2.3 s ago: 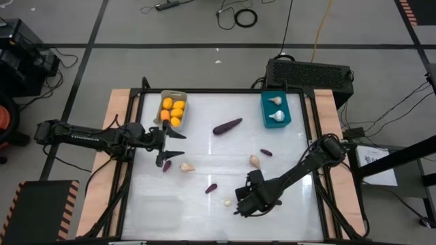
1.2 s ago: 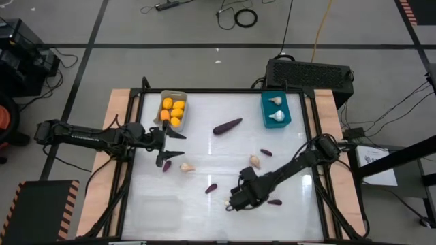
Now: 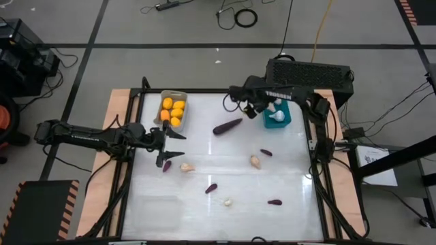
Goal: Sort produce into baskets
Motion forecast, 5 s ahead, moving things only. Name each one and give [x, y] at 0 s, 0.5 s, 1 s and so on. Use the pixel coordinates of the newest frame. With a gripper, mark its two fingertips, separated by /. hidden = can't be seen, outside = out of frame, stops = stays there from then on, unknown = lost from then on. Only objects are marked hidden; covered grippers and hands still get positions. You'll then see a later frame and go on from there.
cream garlic bulb: [270, 107] [277, 105] hidden hidden [269, 116] [269, 116] [269, 116] [269, 116] [269, 116] [269, 116] hidden
cream garlic bulb: [187, 167] [187, 167] [187, 167] [187, 167] [187, 167] [187, 167] [187, 167] [187, 166] hidden hidden [249, 136]
robot's right gripper: [268, 106]/[272, 102] [274, 107]/[281, 100] [270, 108]/[281, 102] [230, 142]/[241, 134] [189, 175]/[194, 163] [181, 169]/[185, 157] [180, 170]/[184, 159] [183, 168]/[186, 161] [198, 159]/[200, 155] [235, 138]/[237, 134] [262, 116]/[264, 112]

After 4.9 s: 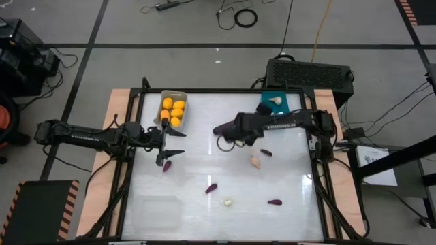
cream garlic bulb: [242, 143] [276, 107] [276, 108] hidden [268, 103] [268, 103] [268, 103] [268, 103] [268, 103] [268, 103] hidden
robot's left gripper: [187, 137]/[185, 151] [187, 137]/[185, 152] [187, 137]/[185, 152] [187, 136]/[185, 151] [182, 128]/[185, 140] stops
robot's right gripper: [259, 121]/[261, 117] [278, 106]/[281, 102] [276, 108]/[284, 100] [253, 118]/[264, 111] [231, 153]/[240, 143] [236, 169]/[245, 160] [249, 163]/[260, 157] [252, 161]/[262, 156] [253, 162]/[258, 159] [254, 143]/[260, 140] [265, 113]/[271, 111]

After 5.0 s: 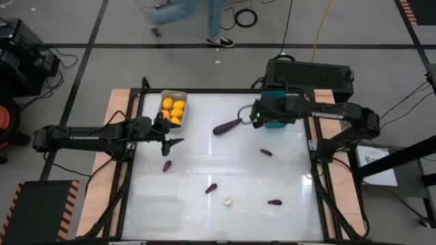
robot's left gripper: [182, 127]/[184, 139] [182, 127]/[184, 139] [182, 127]/[184, 140] [182, 127]/[185, 139] [183, 127]/[185, 140] [184, 128]/[186, 141] [186, 130]/[188, 142] [187, 129]/[188, 142] [188, 133]/[188, 146] [191, 136]/[190, 149] [194, 151]/[189, 164]
robot's right gripper: [265, 113]/[271, 111] [271, 101]/[277, 99] [270, 106]/[277, 103] [271, 106]/[281, 103] [250, 130]/[258, 125] [226, 189]/[229, 179] [227, 207]/[226, 195] [229, 210]/[227, 198] [228, 208]/[227, 200] [225, 201]/[225, 200] [233, 170]/[233, 170]

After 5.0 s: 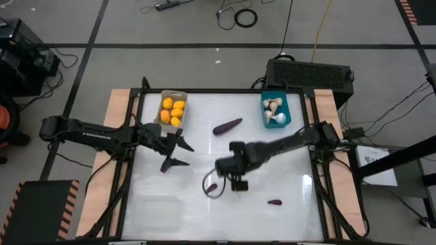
small white garlic bulb: hidden [232, 157] hidden hidden hidden hidden hidden hidden [276, 112] hidden [278, 112]
robot's left gripper: [194, 152]/[189, 165] [196, 155]/[191, 168] [197, 153]/[192, 166] [197, 147]/[194, 161] [196, 139]/[195, 151] [195, 136]/[196, 148] [195, 139]/[196, 151] [194, 139]/[195, 150] [197, 138]/[198, 150] [214, 129]/[217, 141] [222, 122]/[225, 133]
robot's right gripper: [233, 168]/[233, 167] [238, 136]/[238, 135] [229, 162]/[231, 153] [227, 165]/[229, 152] [229, 164]/[230, 153] [239, 155]/[239, 151] [258, 119]/[259, 115] [272, 103]/[275, 101] [272, 106]/[278, 100] [262, 113]/[268, 106] [245, 157]/[246, 149]

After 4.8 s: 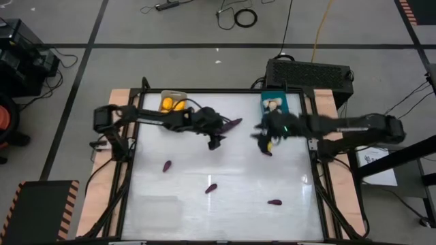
large purple eggplant: [227, 127] [227, 127] [226, 127] [219, 139] [190, 186] [160, 210] [150, 212] [158, 215] stops
robot's left gripper: [222, 125]/[225, 137] [222, 122]/[226, 133] [221, 127]/[225, 134] [215, 138]/[217, 145] [181, 185]/[182, 192] [148, 215]/[151, 222] [140, 213]/[144, 221] [138, 211]/[144, 222] [147, 166]/[158, 174] [157, 160]/[167, 166] [164, 161]/[173, 166]
robot's right gripper: [251, 135]/[255, 127] [247, 170]/[246, 161] [248, 172]/[246, 162] stops

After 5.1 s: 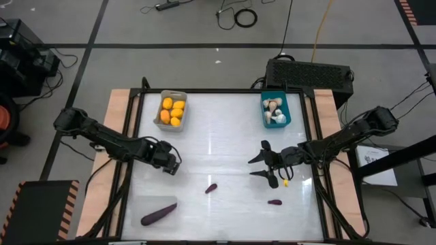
small dark purple eggplant: hidden hidden hidden hidden hidden hidden hidden hidden [227, 176] [193, 200] [170, 210]
robot's left gripper: [163, 162]/[172, 167] [169, 165]/[173, 167] [180, 179]/[182, 181] [160, 213]/[161, 215] [154, 202]/[157, 207] [161, 187]/[165, 194] [171, 175]/[174, 183] [172, 172]/[176, 180] [175, 160]/[179, 168] [173, 143]/[178, 150] [173, 141]/[177, 148]
robot's right gripper: [250, 173]/[248, 163] [250, 173]/[248, 163] [250, 173]/[248, 163] [250, 173]/[249, 163] [251, 162]/[251, 152] [263, 150]/[265, 142] [267, 154]/[270, 147] [258, 156]/[258, 156] [227, 177]/[227, 176] [189, 208]/[188, 207] [167, 213]/[166, 211]

